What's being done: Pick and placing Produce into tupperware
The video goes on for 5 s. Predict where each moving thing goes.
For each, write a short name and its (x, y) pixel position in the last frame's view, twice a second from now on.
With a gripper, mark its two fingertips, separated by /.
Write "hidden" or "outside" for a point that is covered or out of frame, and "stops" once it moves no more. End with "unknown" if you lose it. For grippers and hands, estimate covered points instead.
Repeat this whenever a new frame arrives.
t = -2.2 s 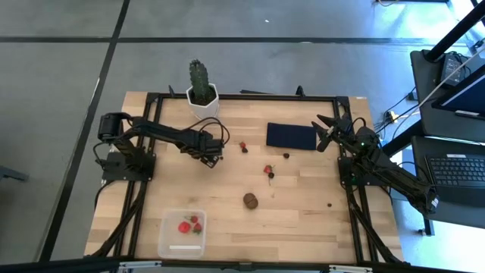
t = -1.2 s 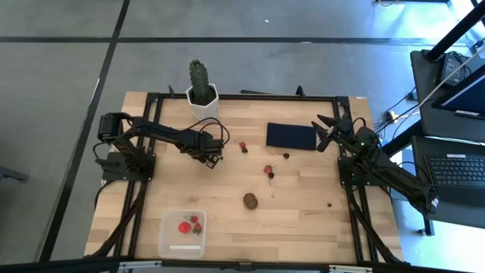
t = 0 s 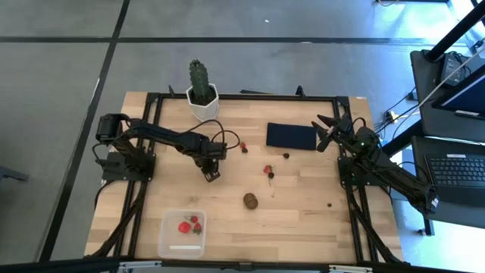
dark blackberry: hidden hidden hidden (202, 188) (209, 178) (207, 179) (207, 180) hidden hidden hidden (207, 180)
robot's left gripper: (209, 165)/(211, 168) (200, 178)/(202, 182) (189, 209)/(191, 215) (188, 211)/(189, 213) (190, 206)/(191, 209) (190, 191)/(195, 204) (197, 174)/(204, 185) (203, 166)/(208, 177) (202, 171)/(205, 183) stops

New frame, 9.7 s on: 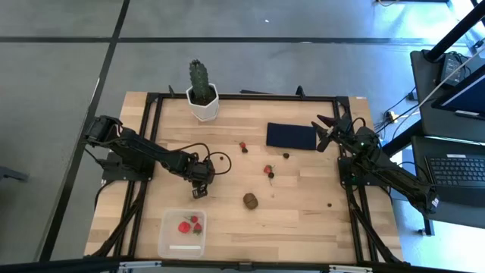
robot's left gripper: (204, 179)/(204, 181) (204, 179)/(204, 179) (204, 179)/(204, 179) (202, 181)/(202, 181) (193, 205)/(193, 205) (186, 225)/(186, 225) (191, 227)/(191, 227) (190, 224)/(191, 225) (184, 217)/(185, 222) (189, 207)/(191, 213) (202, 182)/(203, 191)

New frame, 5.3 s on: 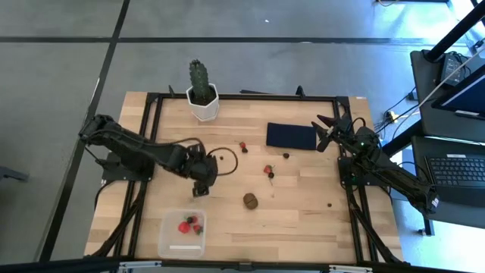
robot's left gripper: (207, 164)/(209, 178) (229, 147)/(230, 164) (232, 148)/(232, 163) (224, 144)/(225, 159) (225, 146)/(227, 161) (226, 150)/(228, 164) (224, 151)/(227, 164) (222, 152)/(225, 166) (222, 155)/(224, 168) stops

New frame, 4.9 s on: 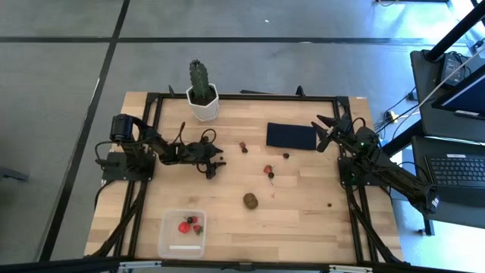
small blueberry: (221, 158) (221, 158) (221, 158) (221, 158) (221, 158) (216, 171) (206, 191) (197, 211) (192, 220) stops
robot's left gripper: (221, 156)/(223, 166) (220, 157)/(222, 167) (220, 157)/(222, 165) (220, 158)/(221, 162) (220, 158)/(221, 160) (224, 169)/(224, 171) (196, 203)/(194, 204) (197, 216)/(196, 218) (194, 221)/(192, 223) (190, 216)/(190, 218) (195, 221)/(194, 224)

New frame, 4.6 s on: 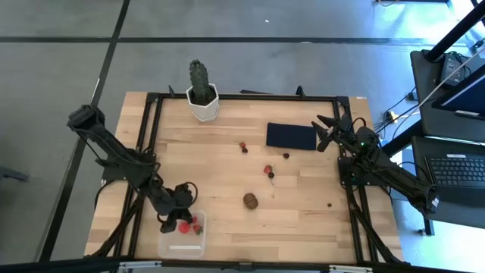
robot's left gripper: (191, 218)/(191, 219) (195, 222)/(194, 224) (195, 221)/(194, 225) (197, 217)/(194, 228) (214, 190)/(212, 201) (227, 173)/(224, 188) (229, 171)/(226, 190) (241, 179)/(233, 198) (255, 187)/(244, 204) (258, 194)/(247, 209) (257, 195)/(247, 209)

